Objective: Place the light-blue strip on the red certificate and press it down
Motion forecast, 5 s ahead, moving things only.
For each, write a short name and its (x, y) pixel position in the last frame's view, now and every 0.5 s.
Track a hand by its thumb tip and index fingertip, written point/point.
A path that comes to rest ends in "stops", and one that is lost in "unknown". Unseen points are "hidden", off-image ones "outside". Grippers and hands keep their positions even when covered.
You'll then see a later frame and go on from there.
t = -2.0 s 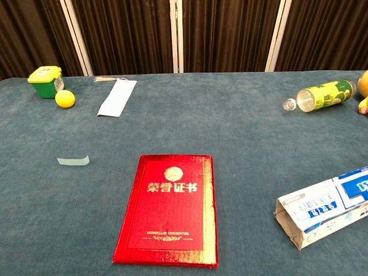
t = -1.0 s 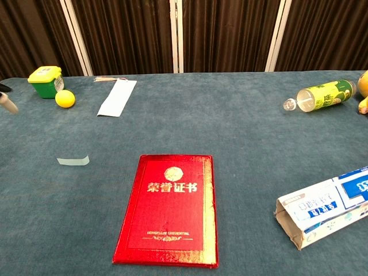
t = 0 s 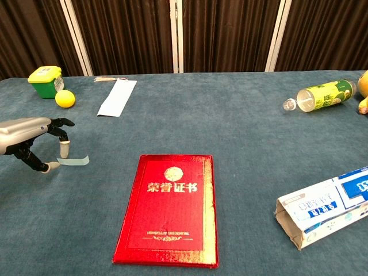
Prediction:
light-blue paper strip: (74, 162) (74, 163) (101, 141) (150, 161) (170, 181) (174, 192) (169, 196) stops
left robot hand: (59, 164)/(64, 158) (62, 162)/(61, 160) (88, 141)/(88, 139) (140, 156)/(141, 154) (161, 170)/(161, 169) (153, 167)/(163, 150) (119, 140)/(159, 82) (8, 99)/(34, 21) outside outside outside
right robot hand: outside outside outside outside outside outside outside outside (302, 120)/(259, 133) (205, 156)/(181, 175) (189, 175)/(173, 191)

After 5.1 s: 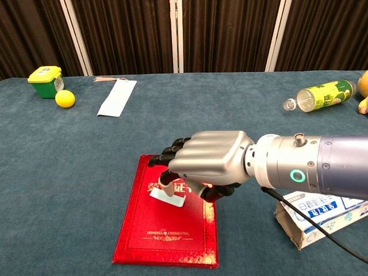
light-blue paper strip: (168, 197) (173, 196) (181, 195) (180, 194) (179, 195) (179, 192) (180, 195) (181, 194) stops
right robot hand: (185, 179)/(171, 195) (194, 183)/(181, 200) (202, 187)/(190, 204) (196, 187)/(184, 205) (196, 190)/(186, 207) (197, 185)/(186, 202) (200, 188)/(191, 205) (201, 187)/(192, 205) (199, 188)/(190, 205) (196, 191)/(187, 207) (215, 170)/(197, 183)

